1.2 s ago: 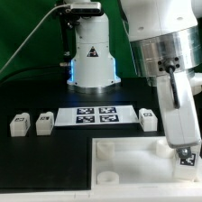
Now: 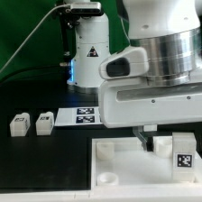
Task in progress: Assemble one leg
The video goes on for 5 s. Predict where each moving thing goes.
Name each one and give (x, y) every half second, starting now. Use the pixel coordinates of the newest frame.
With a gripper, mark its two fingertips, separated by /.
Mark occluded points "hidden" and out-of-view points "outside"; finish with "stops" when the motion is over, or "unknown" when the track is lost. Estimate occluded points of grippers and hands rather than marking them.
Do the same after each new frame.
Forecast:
white tagged table leg: (184, 157) (183, 156) (182, 156) (183, 158) (182, 157) (182, 157) (182, 157) (182, 157) (181, 157) (180, 157) (179, 157)
white square tabletop: (148, 163) (148, 163) (148, 163) (148, 162) (147, 162) (146, 163) (146, 163) (146, 163) (145, 161) (143, 160) (142, 159)
robot gripper: (150, 148)/(200, 144) (159, 144)/(197, 146) (167, 140)/(192, 149) (179, 145)/(185, 157) (180, 143)/(181, 160) (180, 141)/(180, 165) (173, 135)/(196, 164) (153, 145)/(200, 155) (161, 144)/(190, 156) (170, 142)/(178, 157) (176, 141)/(168, 158)

